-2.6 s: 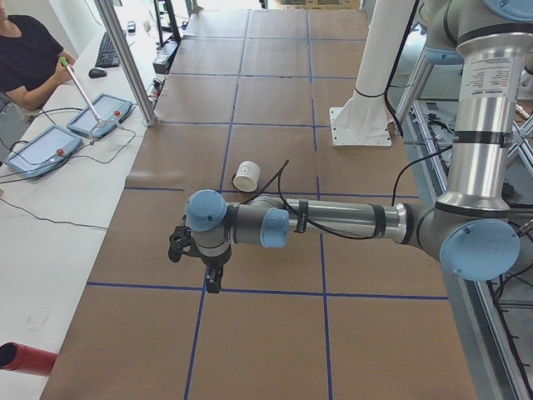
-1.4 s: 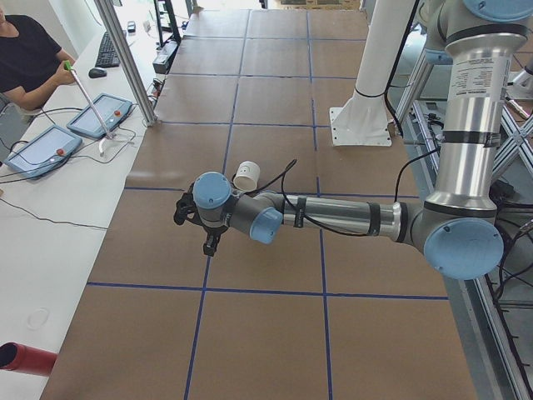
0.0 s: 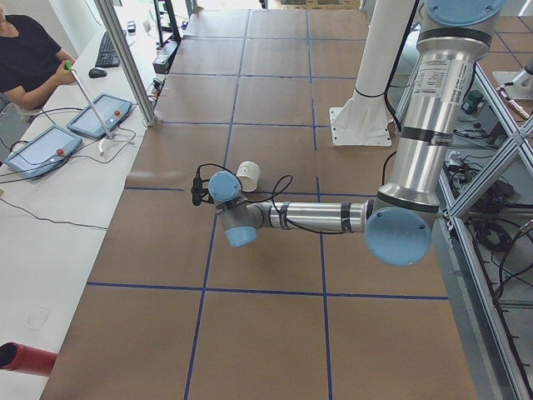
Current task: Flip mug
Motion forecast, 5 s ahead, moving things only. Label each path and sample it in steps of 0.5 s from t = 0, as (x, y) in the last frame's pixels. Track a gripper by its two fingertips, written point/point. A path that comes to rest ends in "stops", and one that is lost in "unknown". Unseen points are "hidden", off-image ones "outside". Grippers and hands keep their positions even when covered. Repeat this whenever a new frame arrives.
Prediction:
white mug with black handle: (247, 177) (247, 177) (247, 177) (247, 177) (247, 176) (248, 176) (249, 171) (252, 156) (254, 141) (250, 130) (246, 119)
black robot gripper: (223, 201)/(224, 194) (232, 192)/(232, 185) (239, 184)/(239, 176) (243, 180)/(243, 173) (244, 178)/(244, 173) (245, 177)/(245, 173) (246, 171)/(246, 168) (249, 155)/(249, 151) (251, 139)/(251, 136) (248, 127)/(249, 123) (246, 114)/(246, 111)

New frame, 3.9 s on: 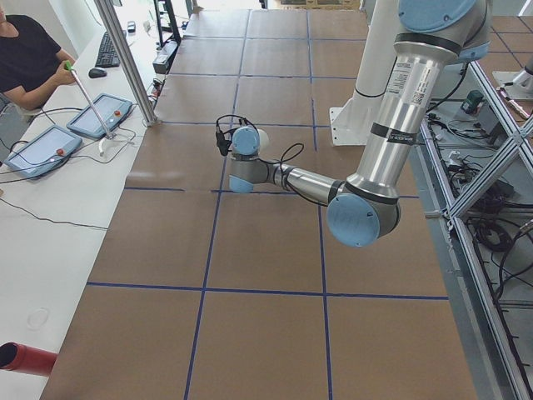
white mug with black handle: (255, 143) (251, 131) (247, 120) (243, 109) (247, 110) (253, 111) (257, 113) (260, 116) stops
black robot gripper: (252, 141)/(252, 138) (249, 128)/(249, 125) (246, 116)/(246, 112) (243, 103)/(244, 100) (247, 103)/(248, 100) (251, 104)/(252, 101) (255, 105)/(256, 102) (257, 108)/(258, 105) (259, 110)/(260, 107) (261, 112)/(262, 107) (257, 105)/(258, 100)

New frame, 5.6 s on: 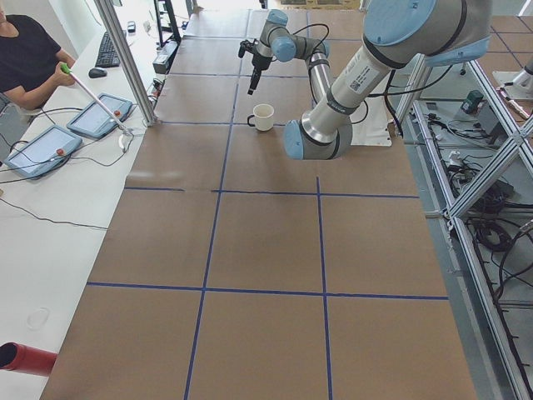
black robot gripper: (250, 94)/(252, 91) (234, 102)/(235, 99) (216, 136)/(216, 132) (198, 173)/(196, 169) (188, 212)/(185, 207) (205, 260)/(205, 255) (218, 294)/(219, 289) (219, 297)/(221, 292) (219, 300)/(223, 295) stops

